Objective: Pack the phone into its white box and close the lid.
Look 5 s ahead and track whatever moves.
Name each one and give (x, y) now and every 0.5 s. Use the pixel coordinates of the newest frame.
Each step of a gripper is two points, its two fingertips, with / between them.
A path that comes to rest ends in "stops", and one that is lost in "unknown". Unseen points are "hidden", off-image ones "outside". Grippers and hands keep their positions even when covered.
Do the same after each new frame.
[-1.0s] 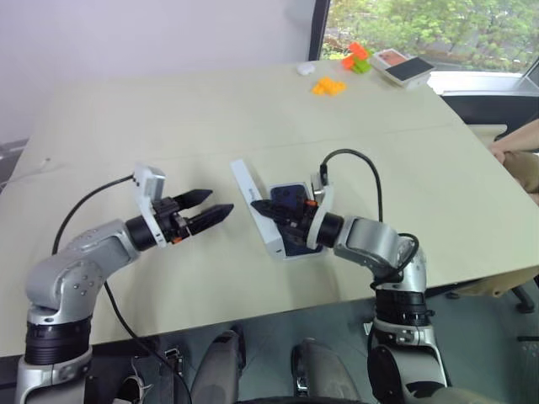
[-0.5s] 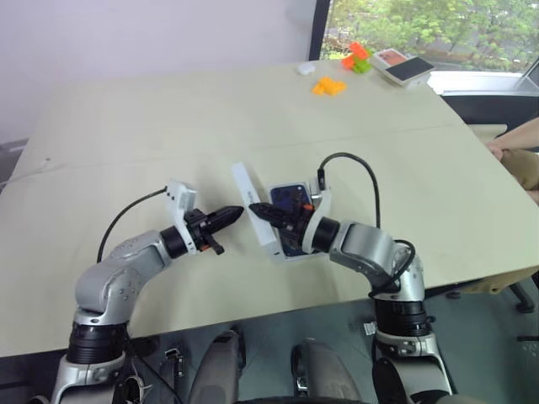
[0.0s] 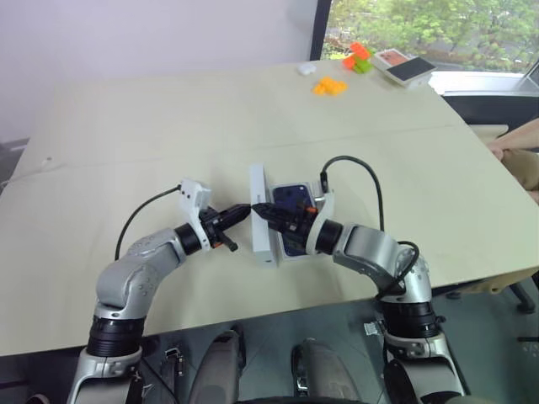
white box lid with blue phone picture: (263, 215) (269, 215) (282, 214) (291, 227) (288, 228) (289, 229) (291, 227) (292, 226) (298, 222) stops
left gripper: (250, 205)/(252, 208) (257, 206)/(259, 208) (269, 209)/(272, 210) (288, 208)/(290, 210) (275, 194)/(277, 197) (252, 197)/(254, 199) (257, 211)/(259, 213) (263, 225)/(264, 228) (269, 222)/(271, 224) (272, 214)/(274, 216) (279, 208)/(280, 210)
right gripper: (252, 205)/(253, 209) (258, 195)/(260, 198) (325, 201)/(318, 221) (344, 208)/(340, 235) (337, 193)/(330, 216) (332, 174)/(328, 184) (325, 187)/(323, 194) (318, 199)/(319, 203) (316, 202)/(317, 205) (320, 200)/(321, 202) (323, 200)/(323, 203)

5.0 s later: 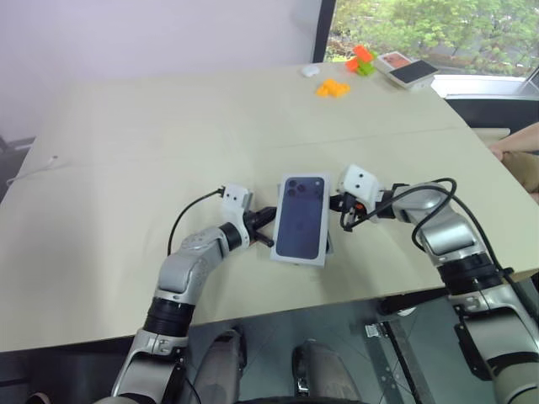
left gripper: (279, 208)/(280, 210) (272, 206)/(274, 209) (272, 210)/(274, 211) (276, 210)/(278, 212) (279, 209)/(280, 211) (276, 206)/(278, 209) (269, 200)/(271, 203) (278, 187)/(280, 189) (274, 192)/(275, 195) (241, 205)/(247, 212) (199, 211)/(212, 226)
right gripper: (323, 200)/(323, 203) (330, 184)/(331, 187) (333, 199)/(334, 202) (328, 201)/(329, 203) (327, 201)/(328, 204) (324, 200)/(325, 202) (328, 187)/(329, 190) (311, 184)/(312, 187) (311, 197)/(311, 200) (333, 205)/(333, 215) (351, 190)/(349, 214)

